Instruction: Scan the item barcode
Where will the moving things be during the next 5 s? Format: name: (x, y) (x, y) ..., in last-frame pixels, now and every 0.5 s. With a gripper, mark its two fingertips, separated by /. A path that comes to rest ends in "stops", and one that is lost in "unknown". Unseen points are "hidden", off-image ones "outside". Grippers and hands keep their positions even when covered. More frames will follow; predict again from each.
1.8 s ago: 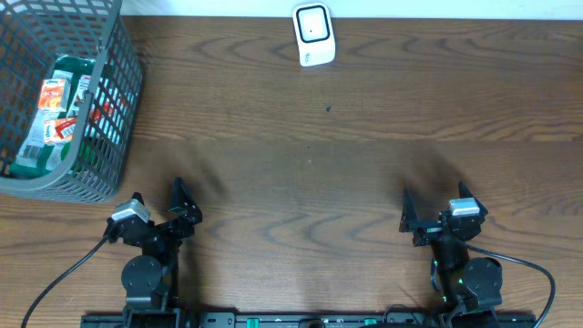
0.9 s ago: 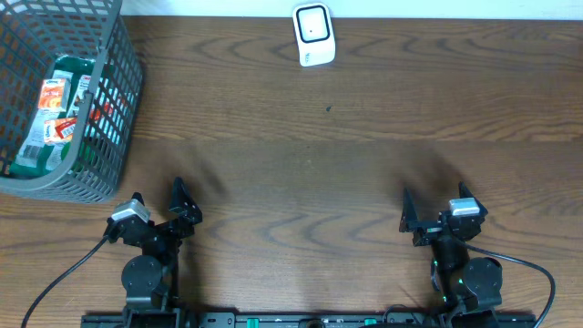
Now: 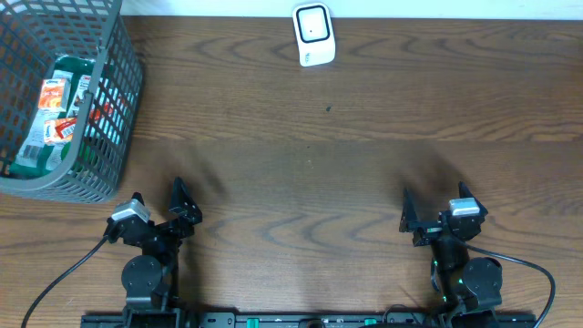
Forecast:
robot's left gripper: (141, 194)/(178, 179) (141, 194)/(178, 179) (141, 194)/(178, 179) (143, 196)/(181, 180) (148, 195)/(185, 181) (120, 189)/(169, 174) (44, 92)/(117, 71) (46, 73)/(113, 50) outside outside/(27, 118) (13, 162)/(48, 119)

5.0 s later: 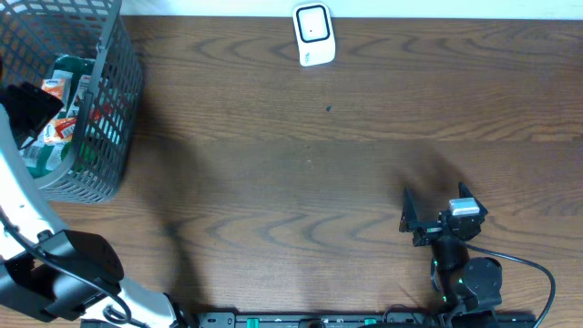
white jar with green lid: (78, 157) (78, 157) (78, 157) (78, 158) (78, 162) (78, 166) (80, 169) (54, 140) (45, 114) (132, 131) (218, 148)
robot's left gripper: (13, 162)/(48, 119) (37, 169)/(69, 130) (54, 177)/(83, 140) (65, 176)/(92, 139) (56, 171)/(83, 132) (57, 174)/(83, 134) (77, 186)/(97, 158) (57, 164)/(75, 136) outside/(10, 80) (86, 118)/(119, 91) (206, 138)/(241, 129)

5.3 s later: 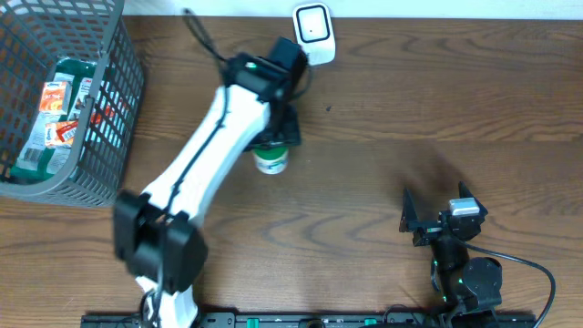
white jar with green lid: (271, 158) (290, 164) (299, 167) (298, 168) (297, 168) (300, 170) (305, 173) (308, 175) (312, 178) (316, 183) (317, 184)
robot's left gripper: (253, 145)/(285, 141) (282, 158)/(310, 152) (282, 162)/(317, 155) (276, 149)/(312, 152) (273, 151)/(314, 163) (282, 164)/(316, 177) (291, 172)/(325, 181) (289, 168)/(327, 174) (299, 170)/(325, 179) (302, 181)/(331, 186) (300, 183)/(335, 187)

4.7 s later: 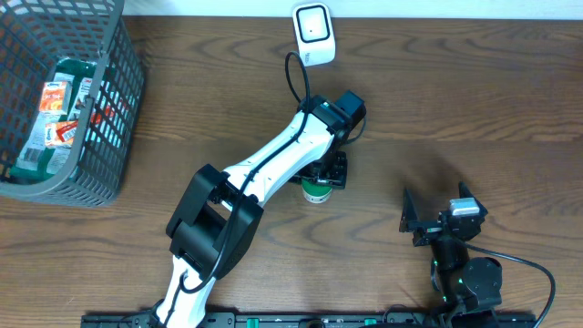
red stick sachet: (87, 122) (87, 122) (87, 122) (87, 122) (87, 122) (87, 122) (87, 122) (97, 123) (106, 121) stops
robot's left gripper: (302, 183)/(332, 187) (299, 182)/(336, 186) (226, 105)/(270, 93) (21, 96)/(51, 53) (38, 112)/(60, 75) (65, 134)/(85, 97) (68, 142)/(87, 107) (67, 151)/(86, 117) (73, 138)/(78, 129) (67, 148)/(83, 120) (64, 157)/(80, 127)

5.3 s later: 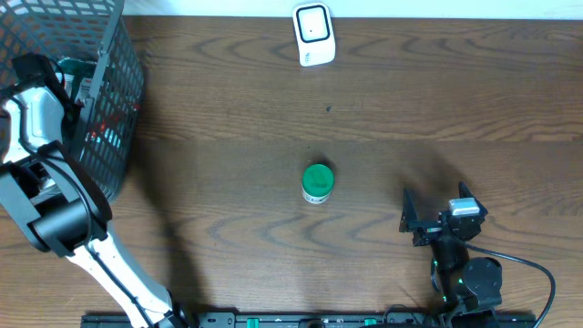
robot's left gripper: (67, 147)/(75, 133) (6, 108)/(12, 91) (82, 124)/(96, 109) (204, 157)/(219, 153) (221, 173)/(250, 171) (211, 146)/(247, 136) (214, 176)/(227, 171) (218, 158)/(230, 153) (200, 171)/(213, 165) (207, 193)/(219, 187) (211, 176)/(223, 170)

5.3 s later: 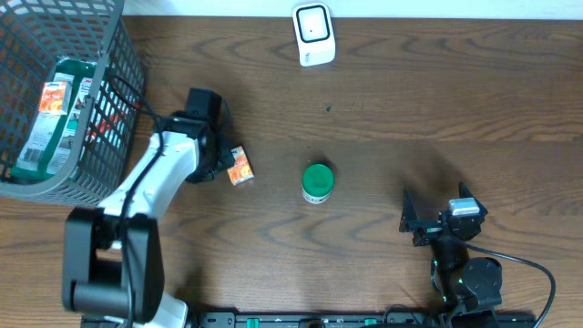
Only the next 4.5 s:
small orange packet: (239, 166) (239, 166) (239, 166) (239, 166) (238, 165) (231, 162) hidden (263, 132) (266, 136) (253, 134)
robot's left gripper: (204, 170)/(222, 161) (218, 170)/(238, 162) (219, 171)/(237, 161) (223, 174)/(239, 165) (232, 171)/(237, 168) (215, 152)/(218, 151) (232, 131)/(236, 131) (259, 132)/(262, 133) (262, 136)/(264, 137) (257, 133)/(271, 138)

